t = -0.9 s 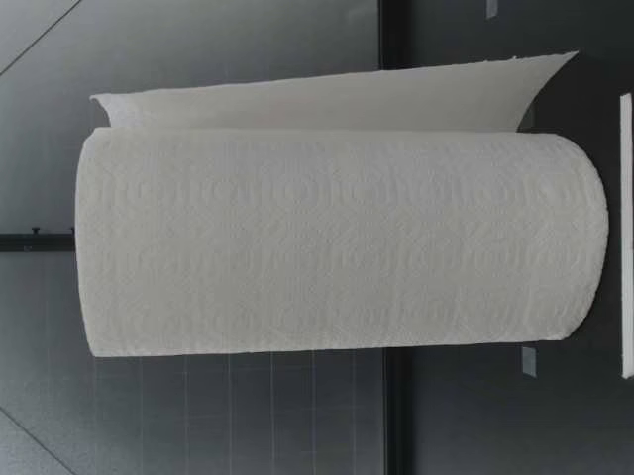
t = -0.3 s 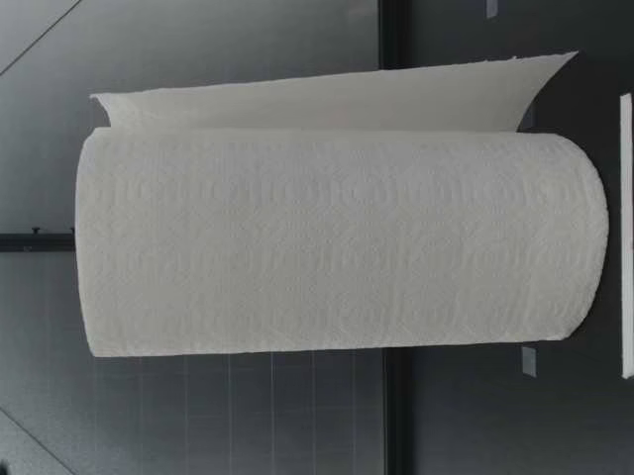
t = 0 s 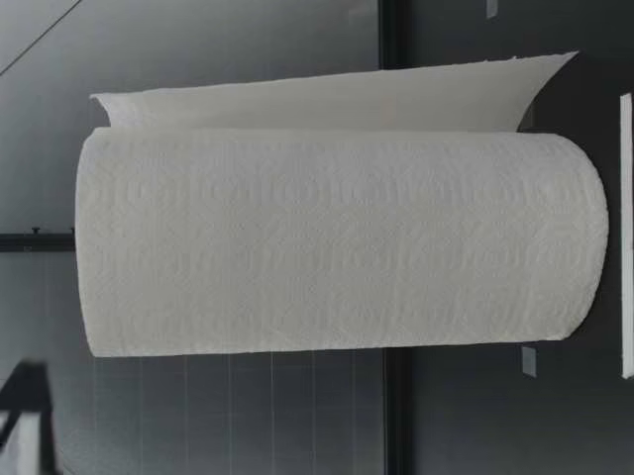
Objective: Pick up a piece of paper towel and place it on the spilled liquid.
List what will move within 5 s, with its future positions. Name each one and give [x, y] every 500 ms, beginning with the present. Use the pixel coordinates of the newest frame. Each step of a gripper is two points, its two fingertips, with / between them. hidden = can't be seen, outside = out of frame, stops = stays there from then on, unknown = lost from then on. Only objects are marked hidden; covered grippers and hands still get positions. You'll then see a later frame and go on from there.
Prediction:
white paper towel sheet: [329, 106] [329, 106] [329, 106] [328, 105] [325, 102] [322, 97] [335, 77] [387, 49] [457, 22] [447, 14] [417, 24]
left gripper: [42, 362]/[26, 361] [75, 294]/[65, 293] [90, 284]/[83, 285] [91, 285]/[84, 286] [91, 285]/[84, 286] [92, 286]/[85, 287] [93, 288]/[86, 289] [94, 290]/[86, 291] [95, 294]/[86, 295] [96, 299]/[87, 300] [96, 301]/[87, 302]
right gripper: outside outside [153, 33]/[168, 25] [213, 86]/[225, 75] [251, 121]/[260, 108] [252, 101]/[258, 95] [271, 68]/[276, 65] outside outside outside outside

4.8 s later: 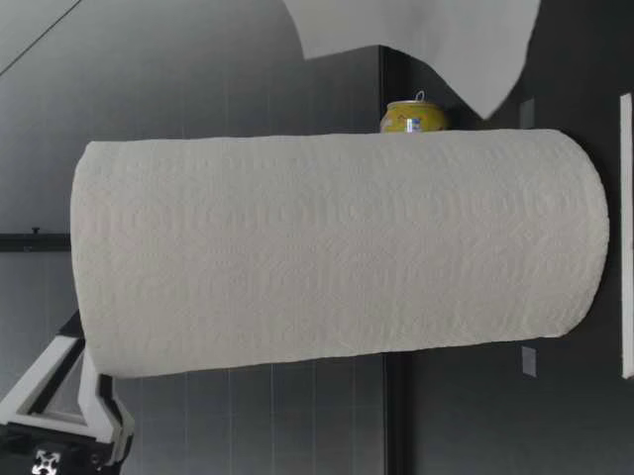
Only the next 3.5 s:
white paper towel sheet: [416, 18] [418, 36] [425, 51] [448, 55] [461, 57] stops
white paper towel roll: [335, 248] [334, 248] [334, 248] [334, 247] [336, 240] [339, 233] stops
left gripper: [96, 301]/[87, 302] [96, 301]/[87, 302] [95, 301]/[86, 303] [92, 300]/[83, 301] [71, 298]/[57, 298] outside outside outside
right gripper: outside outside [372, 18]/[375, 14] [349, 12]/[341, 6] [289, 6]/[279, 1] [181, 52]/[192, 42] outside outside

